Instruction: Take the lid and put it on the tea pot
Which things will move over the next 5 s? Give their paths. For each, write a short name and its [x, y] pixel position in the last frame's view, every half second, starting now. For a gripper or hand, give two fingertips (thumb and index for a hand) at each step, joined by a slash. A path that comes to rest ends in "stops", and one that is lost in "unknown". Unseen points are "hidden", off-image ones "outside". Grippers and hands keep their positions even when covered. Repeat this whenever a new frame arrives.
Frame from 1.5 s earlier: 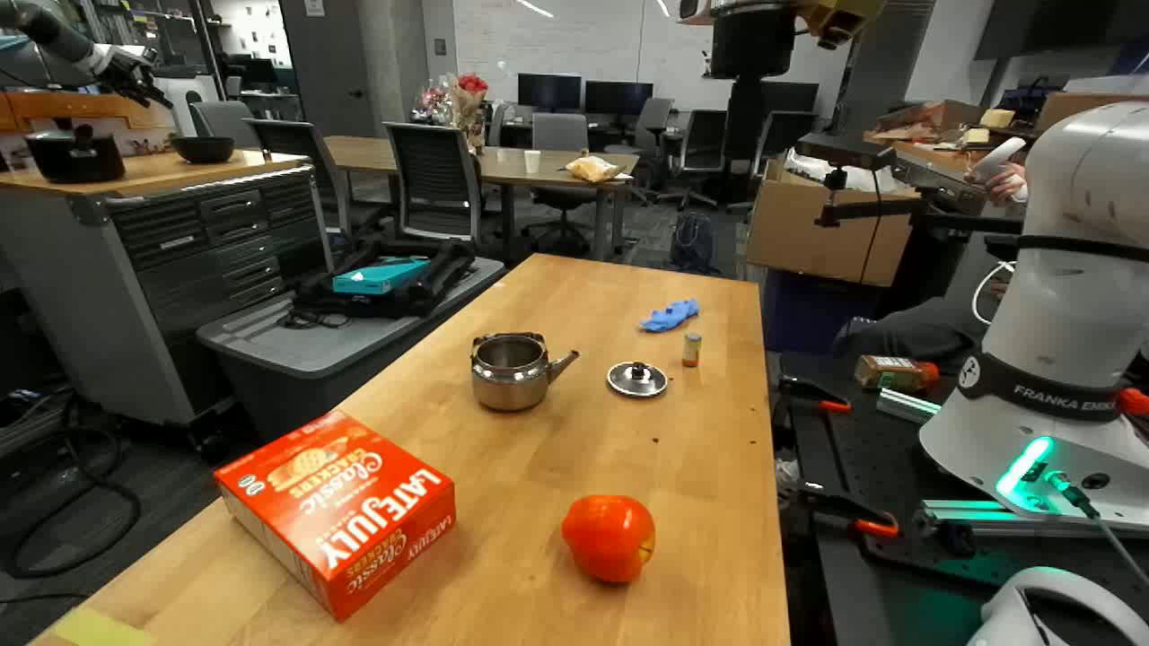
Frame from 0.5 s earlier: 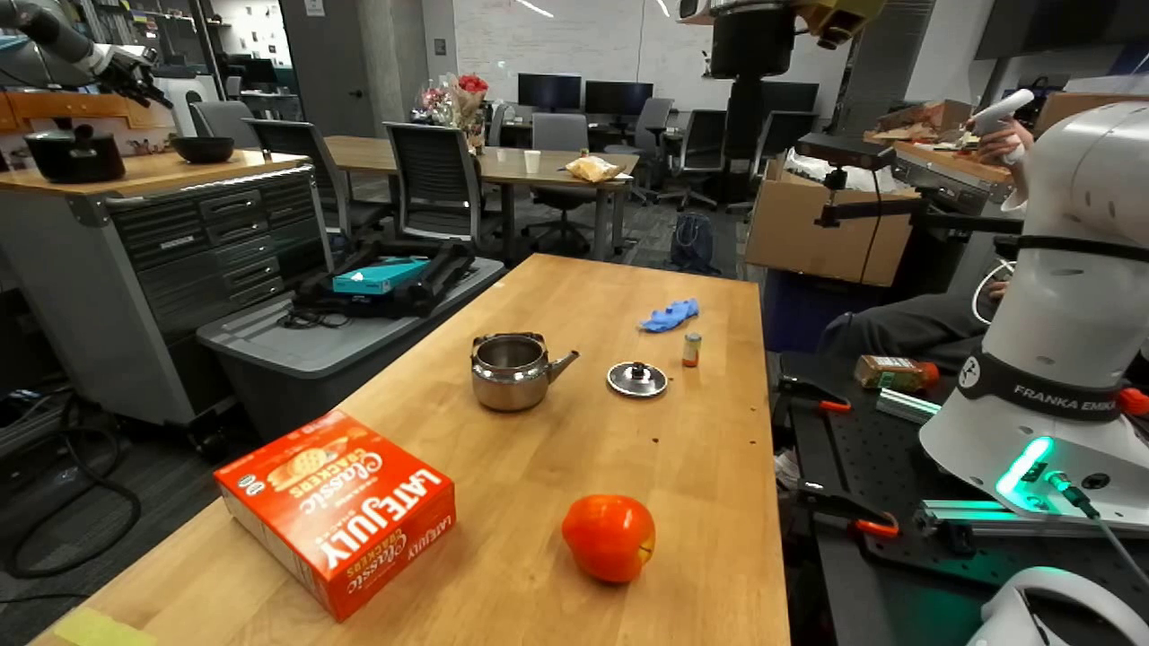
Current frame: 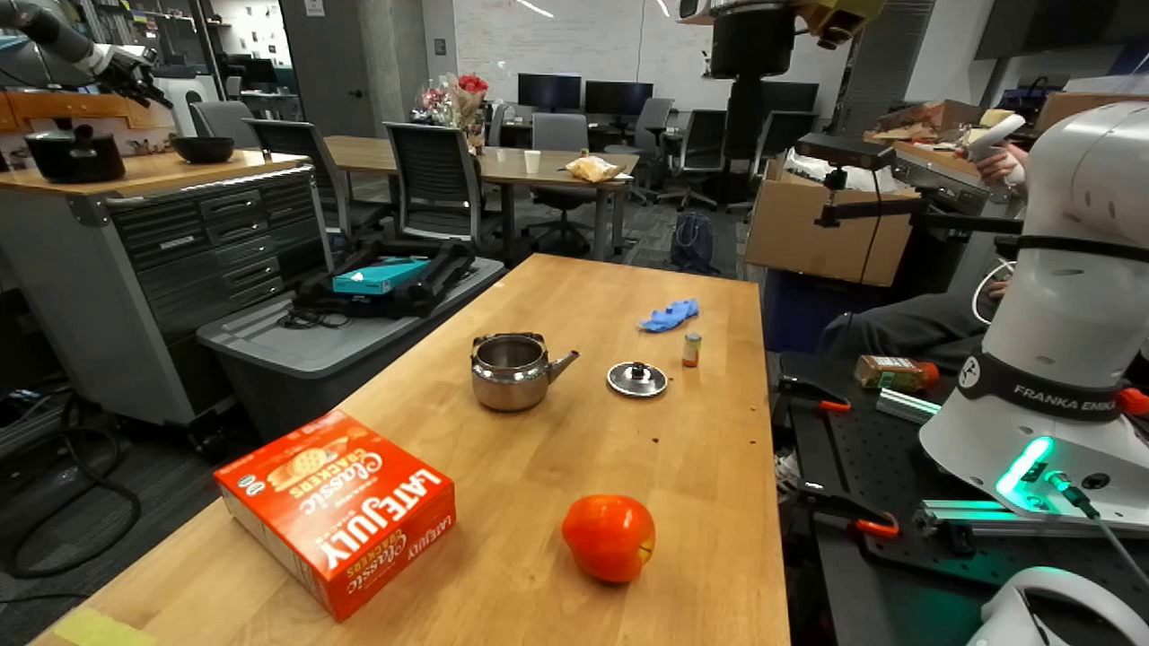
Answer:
white VR controller: [993, 140] hidden hidden hidden hidden [1028, 5] [1015, 23] [1022, 38] [1034, 69] [1054, 84] [1060, 92]
human hand: [996, 147]/[977, 163] outside outside outside outside [1039, 2]/[1013, 6] [1032, 11]/[1001, 11] [1030, 41]/[998, 26] [1038, 73]/[1008, 60] [1053, 89]/[1026, 73] [1062, 98]/[1032, 85]
gripper: [737, 185]/[736, 196] [737, 185]/[736, 196] [737, 185]/[736, 196] [737, 185]/[736, 196] [730, 194]/[726, 207] [691, 206]/[675, 218] [661, 237]/[639, 254] [648, 268]/[626, 290] [641, 291]/[621, 314] [637, 319]/[620, 343] [638, 337]/[624, 362]

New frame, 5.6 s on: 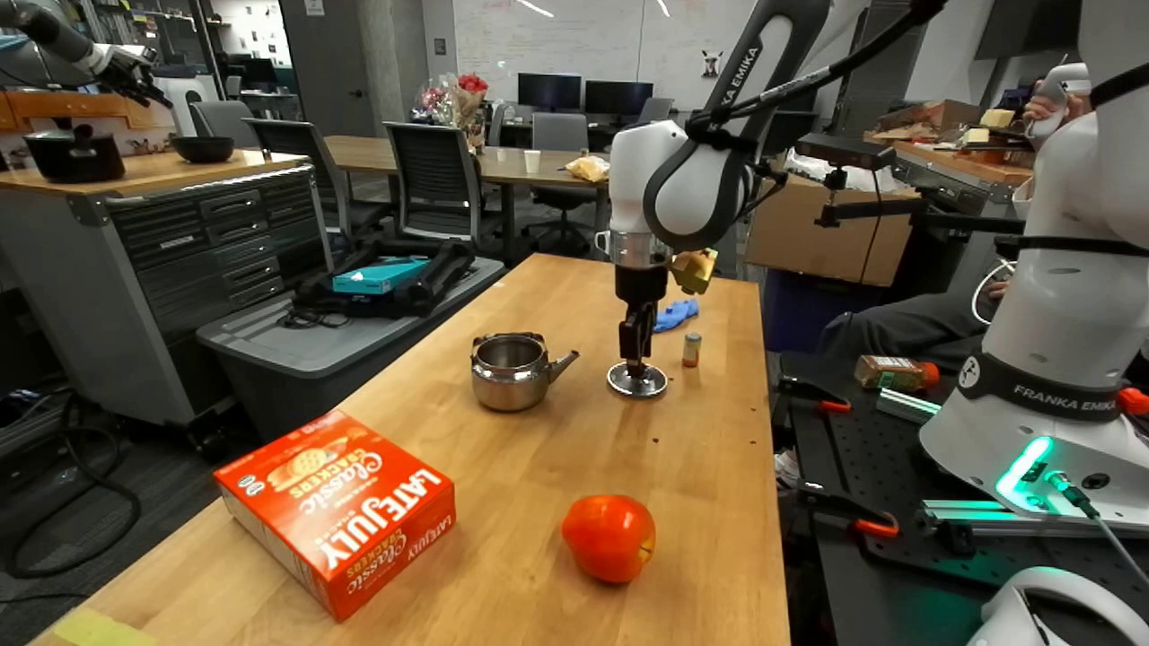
metal lid with black knob: [637, 379] [637, 379] [634, 377] [626, 361] [623, 337] [603, 318] [570, 305] [538, 309] [512, 321] [501, 341] [506, 345]
white VR controller: [1061, 93] [1061, 90] [1070, 63] [1064, 38] [1036, 23] [1000, 22] [975, 33] [950, 50] [925, 73] [930, 82] [962, 80]
human hand: [1068, 99]/[1036, 88] [1068, 95]/[1036, 86] [1074, 65]/[1047, 56] [1070, 42]/[1041, 31] [1041, 27]/[1012, 16] [1005, 26]/[977, 15] [978, 40]/[952, 26] [950, 59]/[925, 48] [929, 82]/[903, 73] [934, 91]/[907, 81] [966, 90]/[937, 83]
gripper: [643, 356]/[634, 376] [641, 366]/[637, 374] [639, 365]/[635, 373] [633, 348]/[628, 355] [629, 325]/[625, 332] [611, 303]/[606, 309] [580, 291]/[574, 296] [549, 295]/[541, 300] [522, 306]/[512, 312] [510, 327]/[500, 334] [512, 333]/[503, 340]

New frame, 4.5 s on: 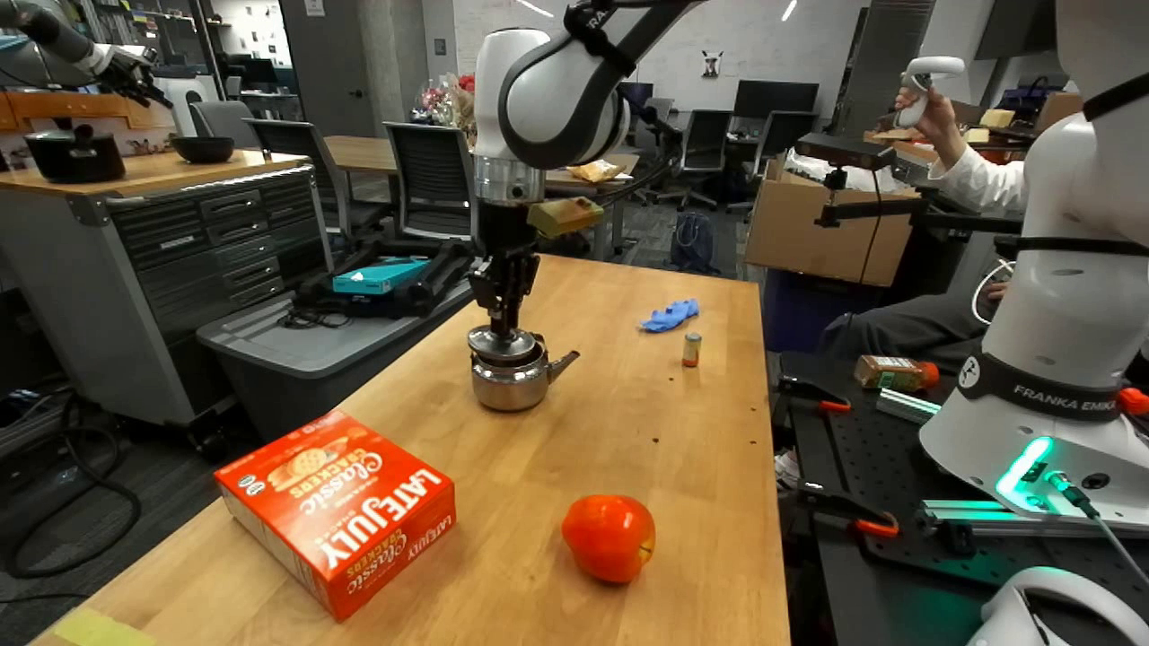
metal lid with black knob: [501, 341] [505, 345] [510, 348] [529, 348] [553, 346] [554, 345] [554, 345] [555, 341] [555, 337] [556, 342] [558, 347]
steel teapot: [513, 371] [514, 371] [515, 371] [533, 370] [555, 368] stops
white VR controller: [928, 83] [960, 80] [991, 77] [994, 77] [984, 72] [1001, 58] [1013, 45] [1002, 44] [980, 62] [972, 73] [973, 75]
human hand: [932, 92]/[905, 81] [964, 90]/[935, 83] [996, 88]/[966, 84] [999, 84]/[967, 82] [989, 77]/[953, 77] [1005, 65]/[972, 60] [1015, 53]/[985, 42] [1005, 52]/[975, 44] [985, 69]/[953, 66] [975, 80]/[945, 73] [976, 82]/[946, 78]
gripper: [510, 326]/[500, 332] [512, 333]/[502, 340] [518, 334]/[510, 341] [536, 333]/[528, 341] [560, 331]/[554, 339] [563, 330]/[557, 337] [563, 333]/[557, 339] [563, 325]/[557, 330] [565, 323]/[559, 328] [565, 327]/[558, 333] [565, 335]/[559, 341]

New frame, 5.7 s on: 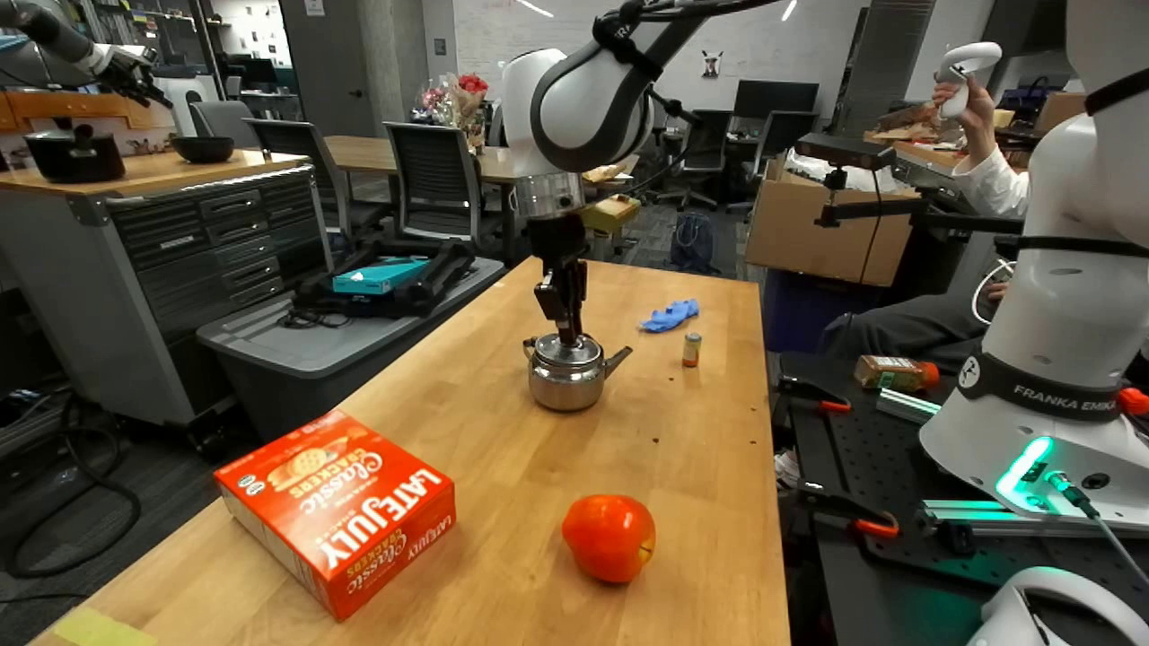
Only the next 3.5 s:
white VR controller: [966, 72] [965, 81] [986, 62] [1018, 25] [1025, 15] [1032, 5] [1044, 1] [1054, 0]
human hand: [971, 79]/[939, 77] [971, 89]/[938, 87] [992, 70]/[958, 63] [1027, 30]/[991, 19] [1038, 18]/[1007, 13] [1048, 6]/[1023, 6] [1060, 1]/[1037, 3] [1068, 0]/[1045, 2]
gripper: [575, 334]/[569, 341] [575, 335]/[570, 342] [576, 335]/[569, 344] [579, 314]/[561, 335] [590, 289]/[573, 311] [610, 271]/[596, 293] [632, 253]/[620, 275] [645, 247]/[639, 268]

